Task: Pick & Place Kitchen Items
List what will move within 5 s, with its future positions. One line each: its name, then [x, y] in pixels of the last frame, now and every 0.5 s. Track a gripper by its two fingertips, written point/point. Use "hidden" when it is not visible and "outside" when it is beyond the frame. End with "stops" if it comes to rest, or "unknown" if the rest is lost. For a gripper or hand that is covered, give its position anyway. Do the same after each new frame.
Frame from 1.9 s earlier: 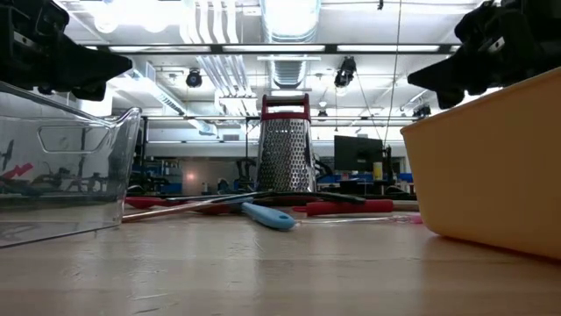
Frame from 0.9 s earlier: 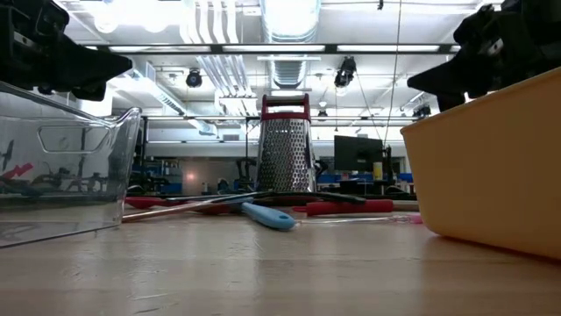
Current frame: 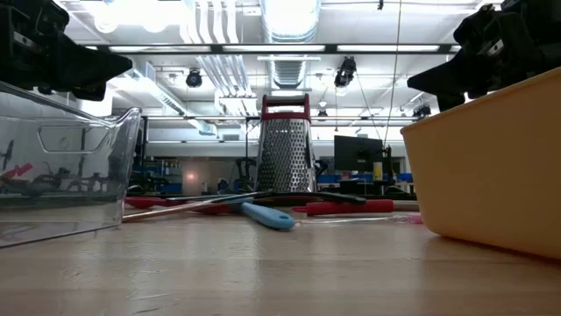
iridescent green-tipped knife: [210, 198] [210, 198] [210, 198] [210, 198] [210, 198] [210, 198] [210, 198] [210, 198] [210, 198] [200, 187] [158, 137]
robot's left gripper: [129, 71]/[127, 70] [129, 71]/[127, 69] [130, 66]/[127, 63] [141, 82]/[139, 77] [168, 127]/[175, 119] [185, 168]/[193, 160] [193, 194]/[201, 186] [196, 203]/[202, 195] [198, 201]/[200, 198] [200, 194]/[200, 194] [177, 153]/[177, 153]

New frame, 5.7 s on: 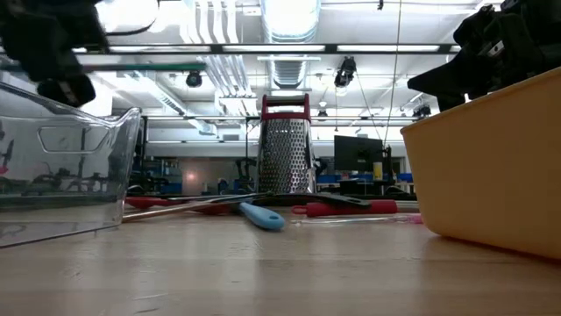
clear plastic bin: [61, 165] [61, 165] [61, 165] [64, 164] [67, 164] [67, 164] [53, 167] [40, 169] [35, 170] stops
iridescent green-tipped knife: [98, 67] hidden hidden hidden hidden [118, 90] hidden hidden hidden hidden hidden
robot's left gripper: [63, 69]/[62, 69] outside outside outside outside [40, 9]/[38, 3] [13, 37]/[12, 36] outside outside outside outside

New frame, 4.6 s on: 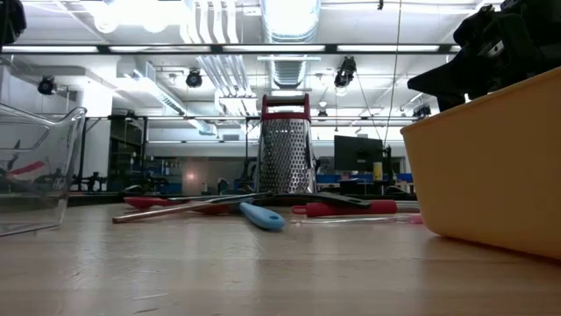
robot's left gripper: outside outside [1, 17]/outside [119, 69]/[114, 54] [170, 122]/[175, 115] [198, 155]/[204, 154] [202, 182]/[209, 184] [203, 184]/[209, 185] [201, 189]/[207, 189] [201, 191]/[206, 192] [201, 195]/[205, 196]

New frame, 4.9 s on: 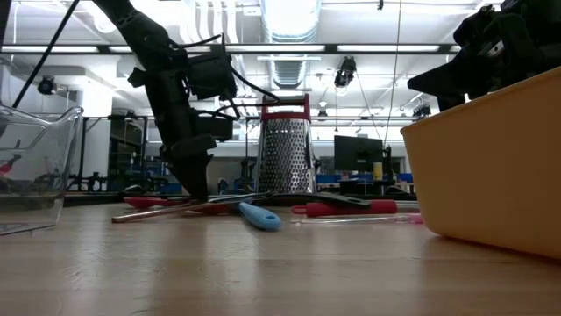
dark metallic knife: [220, 199] [216, 185] [212, 170] [199, 140] [149, 51] hidden hidden hidden hidden [18, 185] [21, 187]
robot's left gripper: [200, 195]/[205, 196] [201, 195]/[203, 196] [200, 189]/[202, 189] [194, 140]/[195, 138] [107, 57]/[104, 49] outside outside outside outside outside outside

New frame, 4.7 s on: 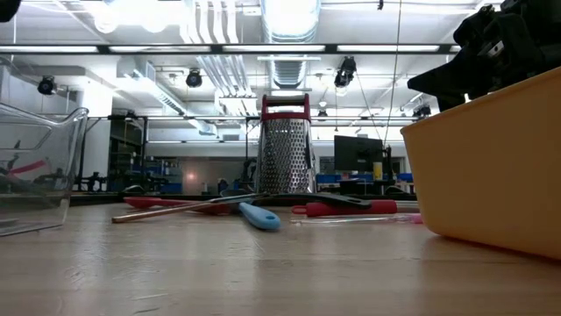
robot's left gripper: outside outside [169, 66]/[171, 61] [200, 116]/[204, 111] [195, 143]/[198, 135] [234, 144]/[238, 136] [232, 159]/[236, 152] [220, 183]/[226, 180] [212, 190]/[218, 187] [210, 193]/[216, 189] [199, 203]/[204, 199]

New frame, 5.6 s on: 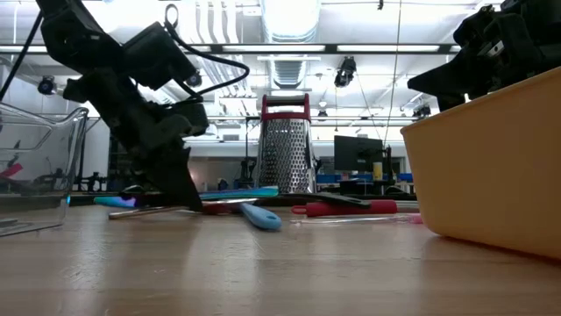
iridescent blue-purple knife: [186, 197] [190, 196] [195, 189] hidden hidden hidden hidden hidden hidden hidden hidden
robot's left gripper: [203, 199]/[205, 198] [207, 189]/[207, 188] [209, 182]/[209, 182] [172, 95]/[171, 93] [43, 19]/[41, 17] outside outside outside outside outside outside

